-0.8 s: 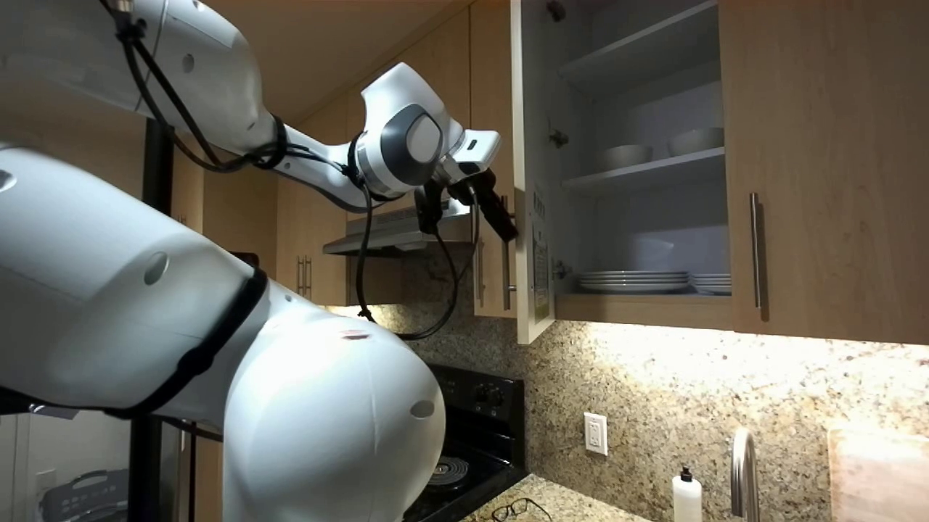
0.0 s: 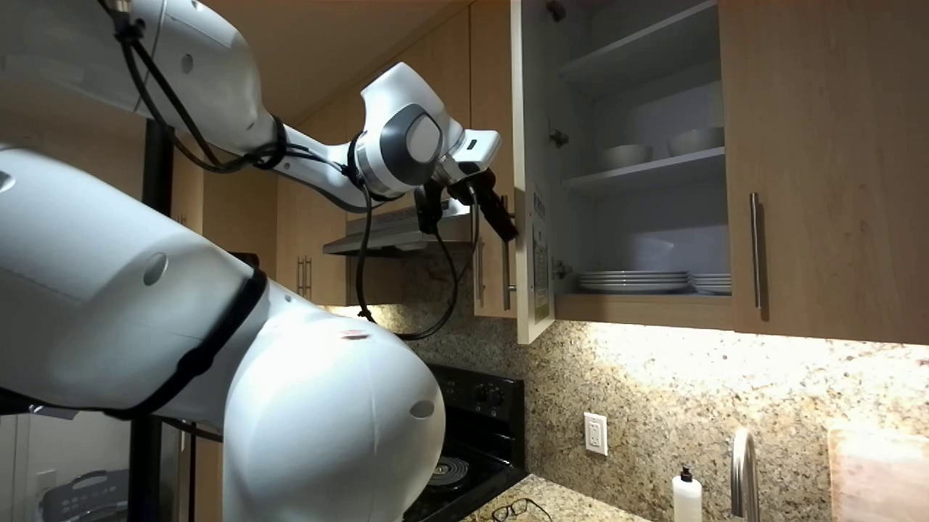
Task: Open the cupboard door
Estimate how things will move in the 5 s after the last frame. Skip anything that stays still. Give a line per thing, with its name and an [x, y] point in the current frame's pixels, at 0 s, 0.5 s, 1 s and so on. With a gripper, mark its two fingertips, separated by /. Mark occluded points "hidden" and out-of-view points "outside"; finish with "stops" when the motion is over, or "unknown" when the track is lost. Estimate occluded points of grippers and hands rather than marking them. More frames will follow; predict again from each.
wooden cupboard door with metal handle: [533, 167] [547, 167] [556, 167] [558, 167] [559, 167] [559, 167] [559, 167] [559, 167] [554, 167] [541, 167] [524, 167]
gripper: [520, 244]/[508, 221] [533, 225]/[516, 214] [557, 172]/[528, 181] [569, 139]/[534, 154] [601, 115]/[561, 125] [648, 107]/[596, 109] [643, 151]/[593, 150] [657, 169]/[609, 166] [645, 179]/[600, 177] [625, 176]/[582, 176] [580, 176]/[540, 179]

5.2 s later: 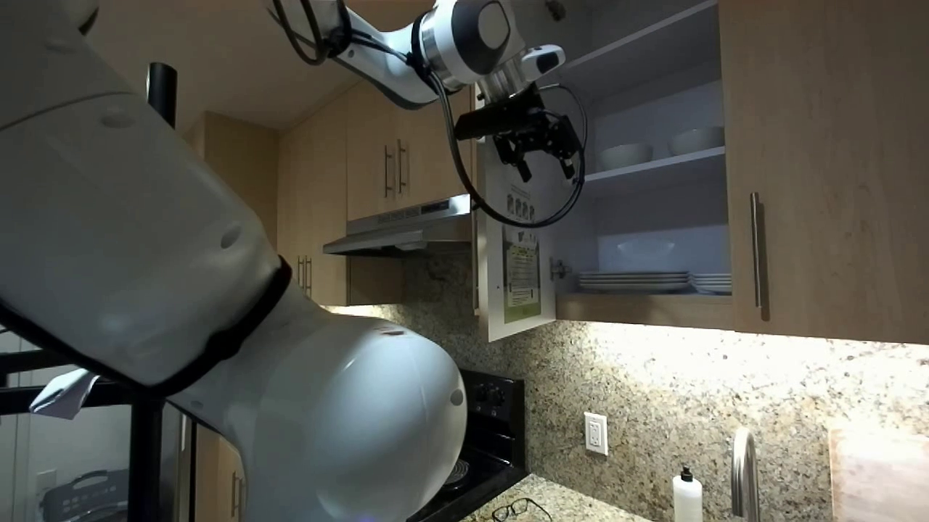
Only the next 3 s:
gripper: [569, 176]/[530, 179] [542, 182]/[504, 186] [562, 180]/[523, 187] [596, 181]/[549, 195] [610, 201]/[551, 215] [583, 222]/[522, 233] [562, 202]/[501, 216]

